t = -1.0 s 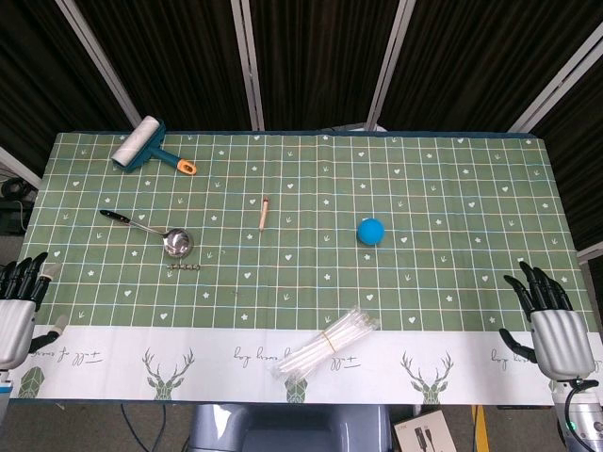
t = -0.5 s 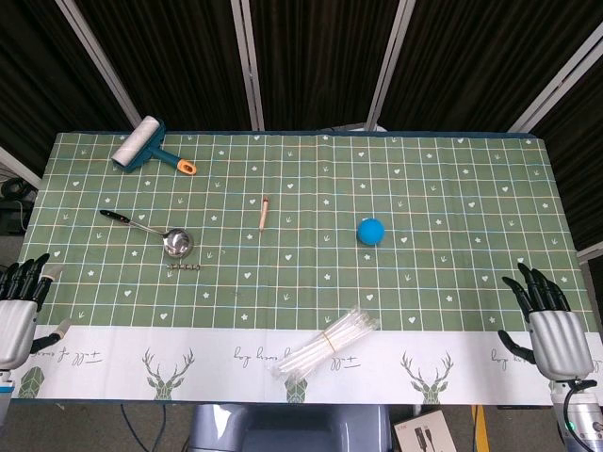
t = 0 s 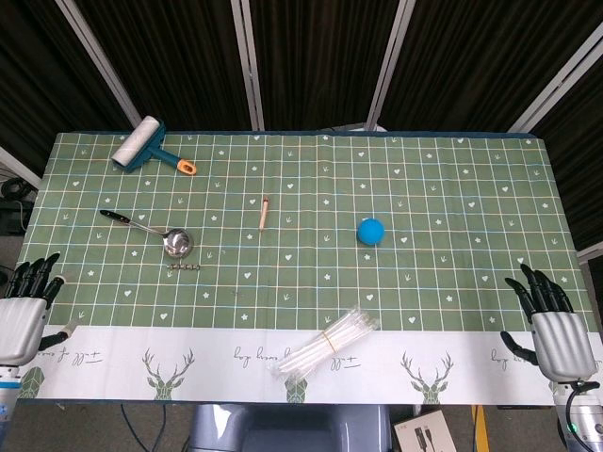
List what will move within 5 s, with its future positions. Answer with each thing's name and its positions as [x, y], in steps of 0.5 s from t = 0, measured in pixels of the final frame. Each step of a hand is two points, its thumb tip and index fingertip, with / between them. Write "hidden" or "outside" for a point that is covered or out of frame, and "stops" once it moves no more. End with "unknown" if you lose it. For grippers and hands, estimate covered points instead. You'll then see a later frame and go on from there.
small twisted metal rod: [184, 266] [184, 266] [184, 266] [184, 266] [186, 266] [186, 265] [185, 264] [184, 260] hidden [217, 275] [219, 277]
left robot hand: [74, 323]/[66, 277] [106, 297]/[105, 270] [143, 275]/[146, 249] [164, 274]/[166, 248] [175, 271]/[177, 248] [178, 269]/[179, 248] [176, 270]/[180, 248] [184, 269]/[193, 251] [203, 273]/[216, 257] [213, 283]/[223, 267] [220, 289]/[228, 273]

